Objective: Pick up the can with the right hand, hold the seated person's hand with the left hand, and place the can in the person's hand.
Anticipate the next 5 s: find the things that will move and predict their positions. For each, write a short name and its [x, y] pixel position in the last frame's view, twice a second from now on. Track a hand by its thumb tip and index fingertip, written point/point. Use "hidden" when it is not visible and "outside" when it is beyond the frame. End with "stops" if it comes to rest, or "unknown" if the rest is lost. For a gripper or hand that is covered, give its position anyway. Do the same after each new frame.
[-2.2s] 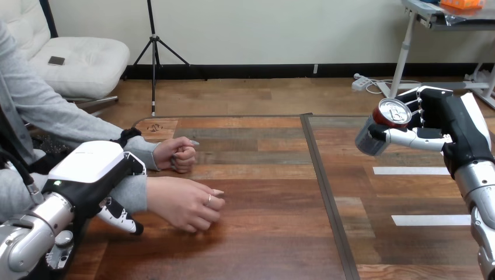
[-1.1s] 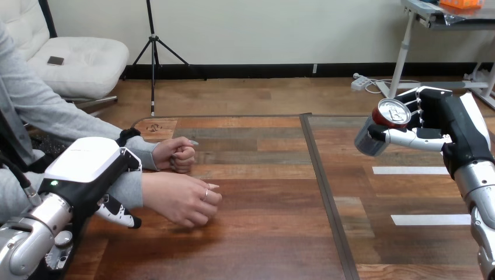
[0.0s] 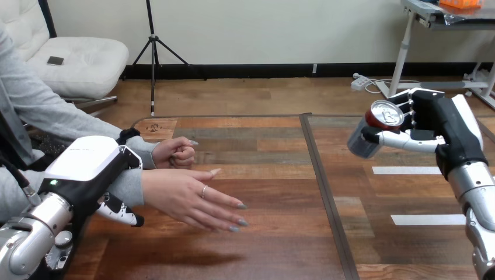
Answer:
red and silver can: [375, 129] [366, 129] [351, 130] [331, 134] [316, 138] [302, 141] [288, 147] [278, 151] [270, 155] [264, 157] [262, 156]
left robot hand: [141, 222]/[141, 169] [145, 217]/[143, 165] [152, 208]/[148, 156] [159, 201]/[154, 148] [166, 198]/[160, 147] [171, 197]/[164, 147] [175, 197]/[168, 148] [178, 198]/[171, 148] [181, 199]/[174, 149] [182, 197]/[176, 147] [184, 192]/[179, 143]
right robot hand: [363, 134]/[384, 103] [354, 134]/[376, 103] [338, 136]/[359, 103] [319, 139]/[338, 107] [305, 144]/[322, 112] [292, 148]/[308, 115] [278, 153]/[294, 119] [268, 158]/[283, 123] [260, 161]/[275, 126] [254, 165]/[268, 129] [251, 166]/[265, 129]
human hand on the right: [220, 169]/[246, 207] [223, 161]/[249, 204] [228, 151]/[255, 195] [234, 141]/[262, 189] [240, 141]/[267, 191] [244, 142]/[271, 192] [247, 142]/[274, 192] [250, 142]/[276, 192] [252, 141]/[279, 189] [253, 141]/[279, 184] [254, 146]/[276, 181]

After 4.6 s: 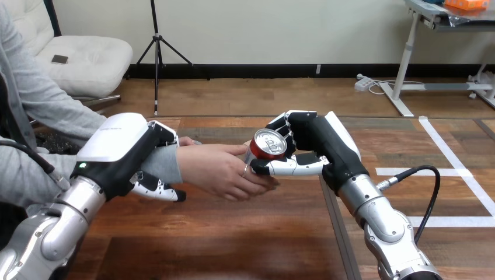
red and silver can: [262, 157] [261, 156] [260, 155] [258, 153] [258, 149] [258, 146] [258, 144] [258, 145] [256, 153] [255, 153] [243, 167]
left robot hand: [183, 196]/[177, 146] [184, 191]/[179, 142] [185, 188]/[180, 139] [186, 184]/[181, 136] [185, 182]/[179, 133] [184, 181]/[181, 130] [185, 180]/[188, 128] [187, 180]/[195, 125] [192, 183]/[198, 125] [198, 181]/[192, 122] [192, 172]/[181, 116]
right robot hand: [252, 166]/[266, 129] [251, 166]/[265, 129] [249, 165]/[263, 128] [247, 163]/[261, 127] [246, 159]/[260, 122] [245, 156]/[259, 119] [245, 152]/[254, 116] [245, 146]/[249, 111] [254, 135]/[249, 100] [270, 118]/[255, 90] [290, 114]/[263, 91]
human hand on the right: [253, 142]/[278, 183] [254, 147]/[275, 180] [252, 147]/[273, 179] [251, 147]/[271, 177] [250, 144]/[270, 172] [250, 141]/[269, 170] [250, 141]/[270, 168] [250, 142]/[271, 168] [249, 149]/[271, 176] [248, 149]/[271, 174] [235, 162]/[260, 189]

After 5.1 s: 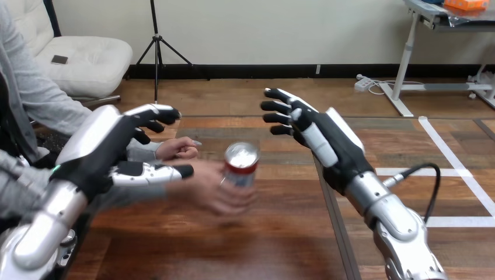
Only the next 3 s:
red and silver can: [240, 171] [219, 179] [199, 186] [178, 194] stops
left robot hand: [190, 170]/[178, 115] [169, 169]/[164, 119] [147, 168]/[151, 122] [125, 166]/[137, 126] [109, 187]/[122, 136] [101, 199]/[117, 142] [101, 201]/[118, 144]
right robot hand: [295, 114]/[265, 92] [319, 121]/[282, 96] [344, 129]/[298, 100] [369, 136]/[314, 104] [381, 170]/[328, 130] [387, 190]/[334, 147] [393, 190]/[337, 146]
human hand on the right: [232, 165]/[257, 193] [212, 175]/[238, 200] [191, 184]/[220, 207] [171, 194]/[202, 213] stops

